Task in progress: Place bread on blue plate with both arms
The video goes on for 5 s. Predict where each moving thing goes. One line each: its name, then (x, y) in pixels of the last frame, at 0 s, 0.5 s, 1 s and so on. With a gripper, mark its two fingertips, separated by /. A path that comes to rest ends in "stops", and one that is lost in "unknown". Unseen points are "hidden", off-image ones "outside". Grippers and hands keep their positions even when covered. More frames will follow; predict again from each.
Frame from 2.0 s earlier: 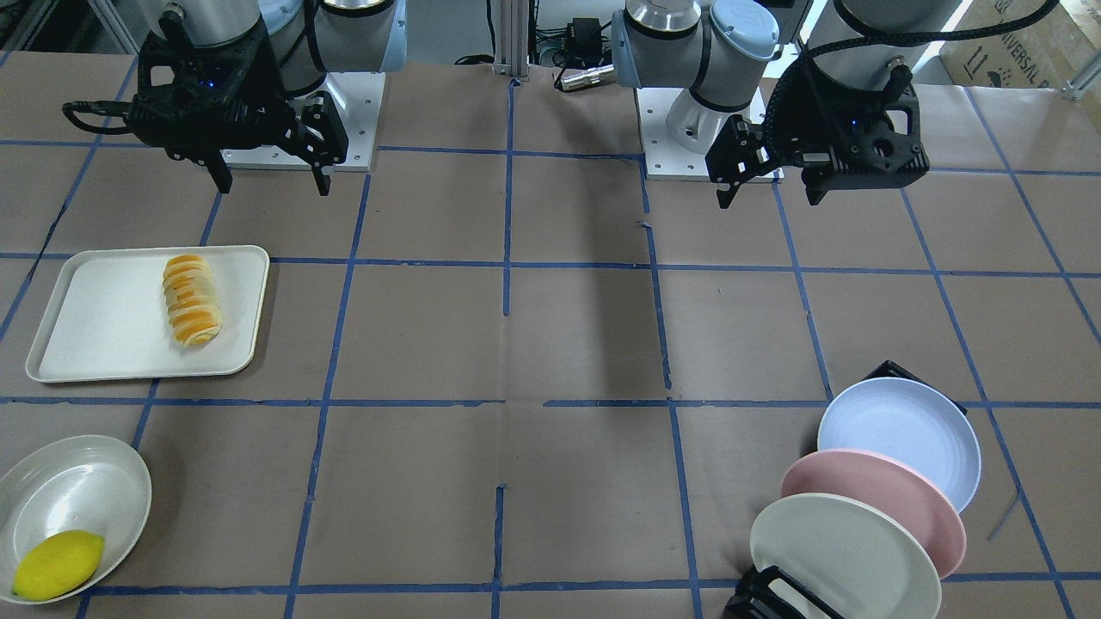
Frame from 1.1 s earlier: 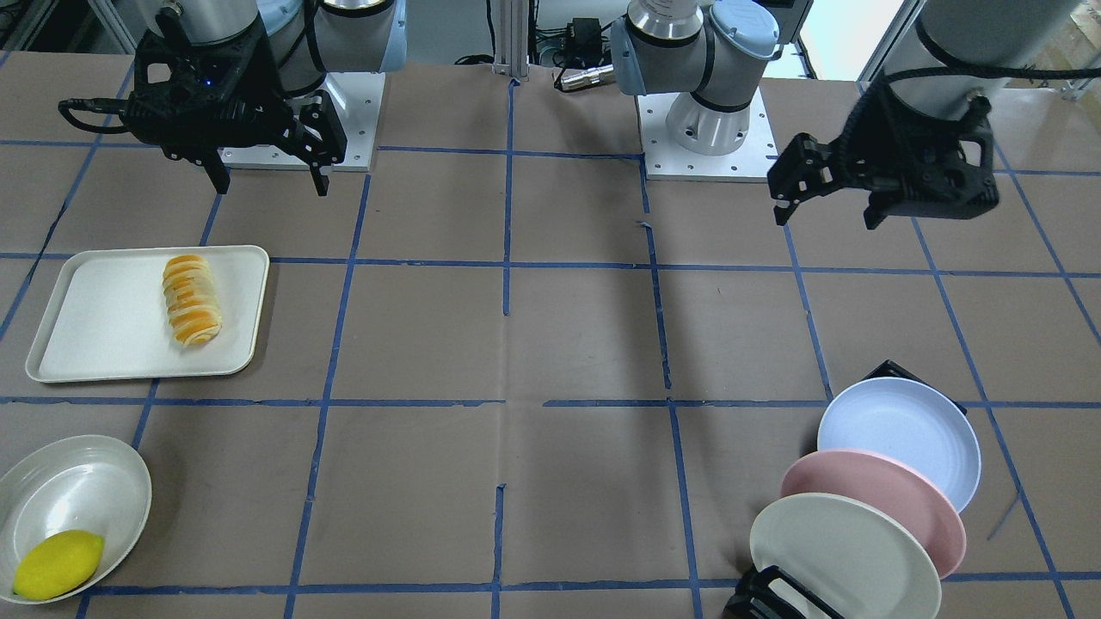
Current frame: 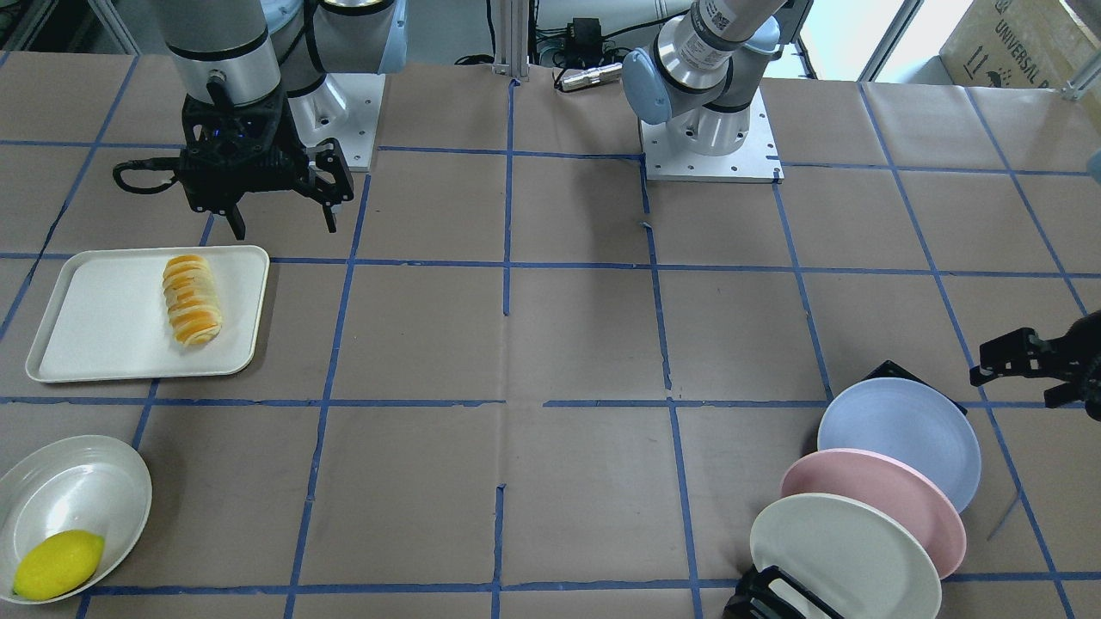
striped bread roll: (191, 297) (191, 297) (191, 297) (191, 297) (191, 297) (180, 283) (166, 265) (152, 247) (197, 238) (265, 233) (298, 251)
blue plate: (898, 444) (898, 444) (898, 444) (899, 441) (901, 436) (838, 398) (760, 353) (681, 307) (598, 333) (516, 385) (505, 394)
robot's left gripper: (1043, 399)/(974, 379) (1030, 459)/(969, 439) (995, 475)/(947, 459) (969, 467)/(949, 460) (969, 458)/(966, 457) (993, 420)/(990, 419) (934, 348)/(930, 347) (778, 304)/(775, 303) (664, 341)/(661, 340) (588, 393)/(585, 393) (561, 399)/(558, 399)
robot's right gripper: (330, 229)/(247, 236) (306, 269)/(234, 271) (250, 291)/(182, 300) (229, 306)/(165, 321) (217, 296)/(154, 310) (217, 288)/(163, 299) (197, 290)/(179, 293) (150, 240)/(137, 241) (229, 218)/(220, 219) (269, 216)/(261, 217) (285, 221)/(277, 222)

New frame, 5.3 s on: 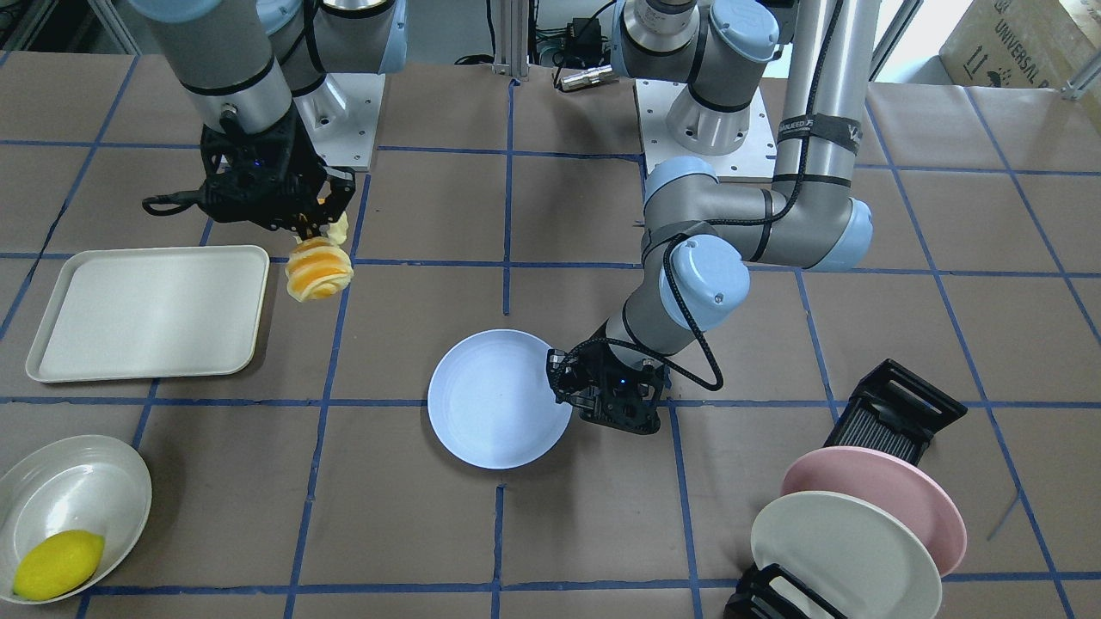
striped bread roll: (320, 263) (366, 289) (388, 313) (436, 361) (493, 417) (504, 420) (503, 410) (502, 400) stops
robot's left gripper: (576, 402)/(564, 399) (666, 394)/(605, 385) (726, 335)/(655, 329) (771, 272)/(689, 268) (798, 232)/(715, 230) (803, 222)/(720, 221) stops
robot's right gripper: (324, 245)/(316, 246) (367, 269)/(359, 270) (399, 308)/(392, 310) (461, 385)/(454, 387) (497, 409)/(491, 411) (493, 396)/(486, 398) (511, 382)/(467, 397) (508, 373)/(443, 394) (430, 381)/(349, 393) (330, 310)/(242, 314) (307, 191)/(226, 189)

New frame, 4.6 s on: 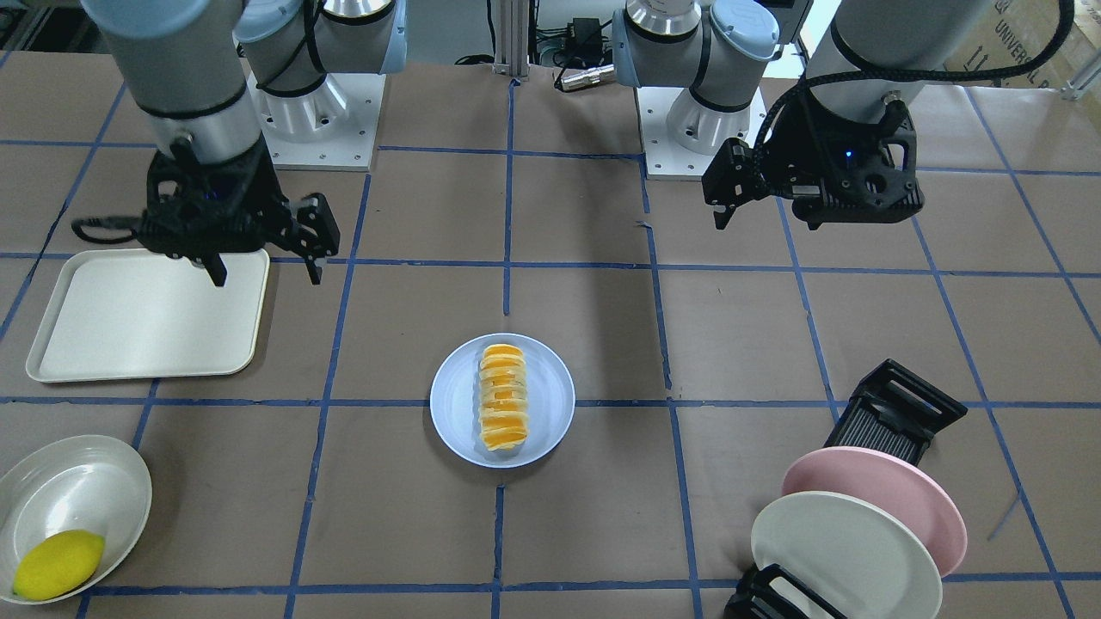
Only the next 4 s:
robot's right gripper: (315, 277)/(228, 279) (313, 169)/(234, 168) (321, 137)/(237, 141) (304, 159)/(214, 162) (307, 190)/(220, 193) (294, 194)/(206, 194) (286, 207)/(197, 206) (286, 227)/(197, 226) (287, 227)/(197, 226)

